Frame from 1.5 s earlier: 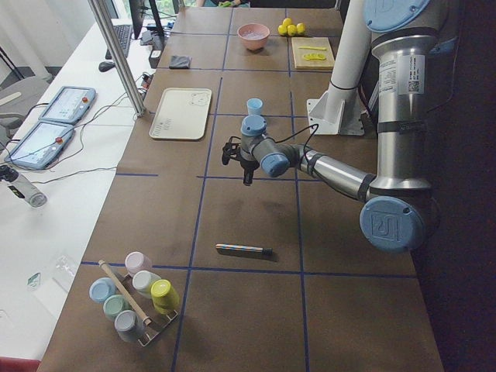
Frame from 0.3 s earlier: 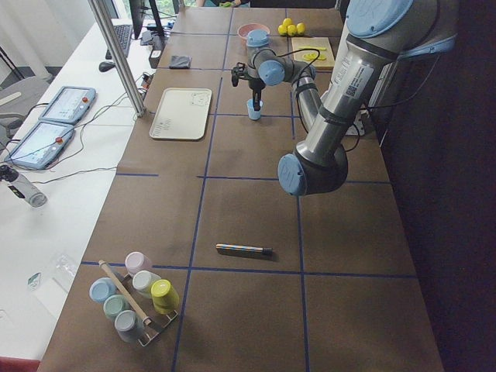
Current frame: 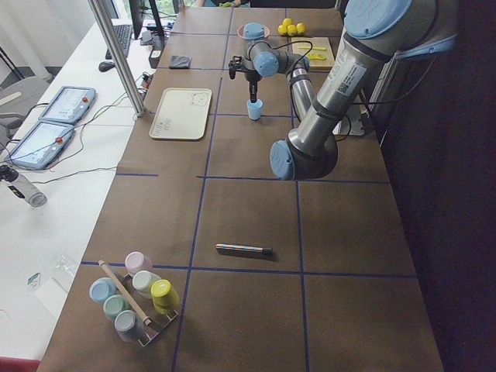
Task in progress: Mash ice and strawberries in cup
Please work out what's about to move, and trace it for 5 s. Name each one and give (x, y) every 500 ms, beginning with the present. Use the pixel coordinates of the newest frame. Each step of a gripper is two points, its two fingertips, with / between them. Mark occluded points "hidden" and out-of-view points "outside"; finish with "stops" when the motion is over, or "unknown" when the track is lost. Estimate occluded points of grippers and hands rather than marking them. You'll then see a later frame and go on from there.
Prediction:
steel muddler with black tip: (244, 250) (244, 250) (244, 250) (244, 250) (244, 250) (244, 250) (244, 250) (244, 250) (244, 250) (244, 250) (239, 239)
robot's left gripper: (254, 104)/(254, 99) (251, 98)/(251, 94) (254, 99)/(254, 95) (254, 102)/(254, 90) (244, 120)/(247, 107) (220, 151)/(228, 136) (203, 200)/(214, 181) (218, 242)/(227, 220) (223, 254)/(228, 231) (231, 256)/(235, 234) (231, 258)/(235, 239)
robot's right gripper: (268, 8)/(267, 3) (268, 8)/(267, 3) (268, 8)/(267, 3) (268, 8)/(267, 3) (268, 8)/(267, 3) (267, 9)/(265, 4) (260, 13)/(259, 7) stops

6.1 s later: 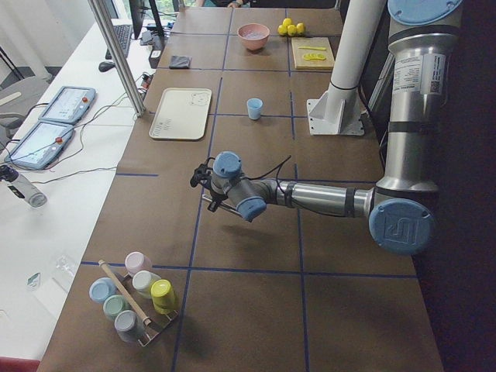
steel muddler with black tip: (226, 207) (210, 154) (214, 115) (223, 84) (242, 77) (251, 77) (251, 83) (252, 88) (252, 91) (252, 86) (252, 74)
robot's left gripper: (215, 206)/(219, 201) (200, 151)/(205, 146) (202, 99)/(208, 96) (222, 75)/(228, 73) (242, 64)/(248, 62) (244, 69)/(250, 67) (245, 72)/(250, 69) (245, 77)/(250, 74) (247, 83)/(252, 81) (246, 79)/(251, 77) (243, 66)/(248, 64)

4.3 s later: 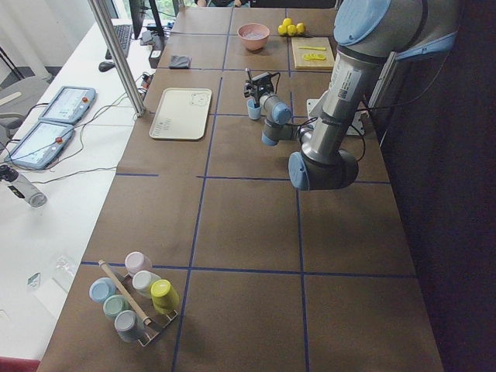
steel muddler with black tip: (253, 91) (252, 79) (251, 67) (248, 73) (240, 99) (233, 125) (227, 154) (222, 184) (217, 211) (218, 228) (222, 236)
robot's left gripper: (247, 82)/(252, 79) (244, 72)/(249, 69) (243, 55)/(248, 53) (243, 61)/(248, 59) (235, 84)/(240, 83) (221, 121)/(226, 118) (210, 156)/(213, 152) (207, 189)/(209, 184) (204, 221)/(206, 215) (206, 241)/(207, 235) (211, 242)/(212, 236)

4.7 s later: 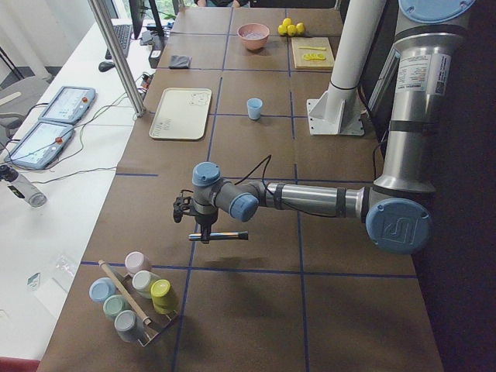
steel muddler with black tip: (219, 236) (225, 236) (230, 236) stops
robot's left gripper: (207, 243)/(207, 237) (214, 241)/(215, 235) (219, 242)/(220, 236) (219, 246)/(222, 229) (220, 239)/(225, 219) (206, 261)/(215, 237) (201, 278)/(208, 250) (205, 276)/(212, 247) (213, 277)/(219, 248) stops

